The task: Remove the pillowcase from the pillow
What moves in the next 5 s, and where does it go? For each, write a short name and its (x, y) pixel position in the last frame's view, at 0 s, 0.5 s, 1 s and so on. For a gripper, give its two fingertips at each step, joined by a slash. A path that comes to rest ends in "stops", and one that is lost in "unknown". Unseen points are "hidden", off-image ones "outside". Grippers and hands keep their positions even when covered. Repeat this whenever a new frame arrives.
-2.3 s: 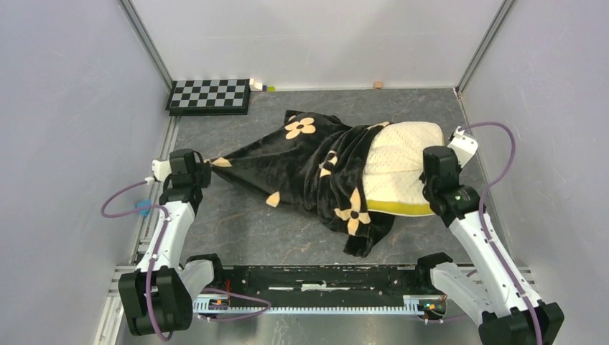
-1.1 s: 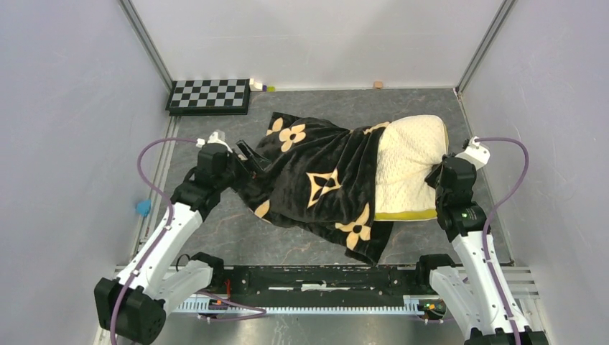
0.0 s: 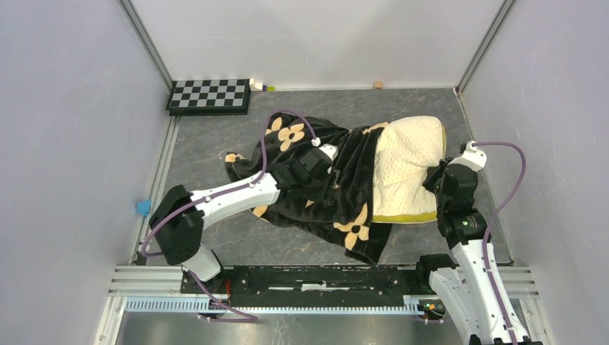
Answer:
black flower-patterned pillowcase: (316, 179) (306, 174) (293, 167) (288, 167) (283, 169) (279, 171) (279, 171) (280, 171) (282, 172) (284, 178) (281, 178)
cream pillow with yellow edge: (376, 171) (377, 172) (379, 174) (378, 176) (367, 177) (356, 178) (356, 178) (355, 179) (363, 166) (368, 173) (365, 174)
robot's left gripper: (318, 193)/(332, 198) (283, 172)/(283, 172) (253, 172)/(253, 172) (247, 170)/(247, 170) (257, 170)/(258, 170) (277, 161)/(299, 159) (290, 182)/(317, 187) (288, 188)/(304, 187) (268, 177)/(268, 177) (254, 181)/(254, 181) (252, 173)/(254, 171)
robot's right gripper: (431, 169)/(431, 169) (437, 176)/(437, 176) (444, 184)/(444, 184) (443, 184)/(443, 184) (401, 170)/(428, 174) (375, 189)/(400, 186) (355, 216)/(378, 200) (363, 207)/(363, 207) (397, 187)/(397, 187) (419, 193)/(419, 193) (413, 186)/(413, 186)

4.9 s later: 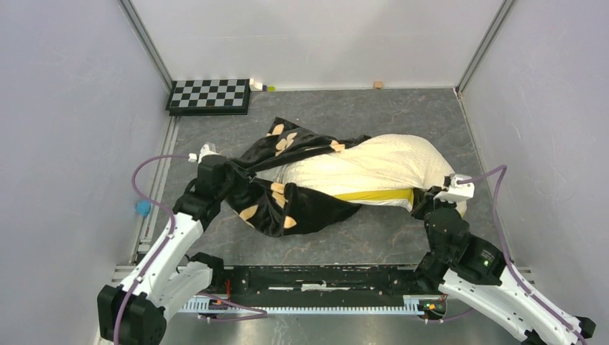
black flower-patterned pillowcase: (284, 178) (275, 175) (272, 171) (272, 169) (274, 163) (275, 167) (281, 169) (277, 163) (273, 161) stops
cream pillow with yellow edge: (369, 174) (356, 172) (355, 172) (354, 173) (356, 173) (399, 178) (458, 191) (422, 135) (362, 122) (354, 132) (354, 132)
robot's left gripper: (252, 174)/(253, 174) (251, 177)/(274, 167) (278, 197)/(302, 196) (288, 217)/(308, 215) (276, 209)/(276, 209) (256, 199)/(256, 199) (231, 197)/(231, 197) (226, 150)/(226, 150) (226, 131)/(246, 113) (218, 136)/(242, 125) (220, 170)/(246, 166)
robot's right gripper: (418, 187)/(418, 187) (372, 193)/(401, 183) (342, 197)/(362, 174) (330, 205)/(344, 184) (343, 189)/(343, 189) (411, 167)/(411, 167) (458, 169)/(458, 169) (423, 124)/(423, 124) (363, 70)/(397, 66) (395, 139)/(426, 138) (402, 181)/(431, 179)

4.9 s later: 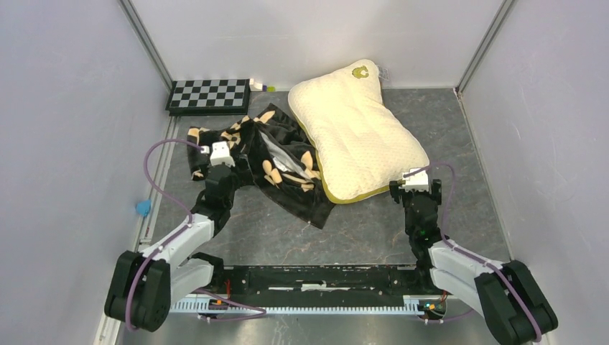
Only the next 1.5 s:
robot's right gripper: (401, 181)/(430, 180) (413, 169)/(442, 172) stops

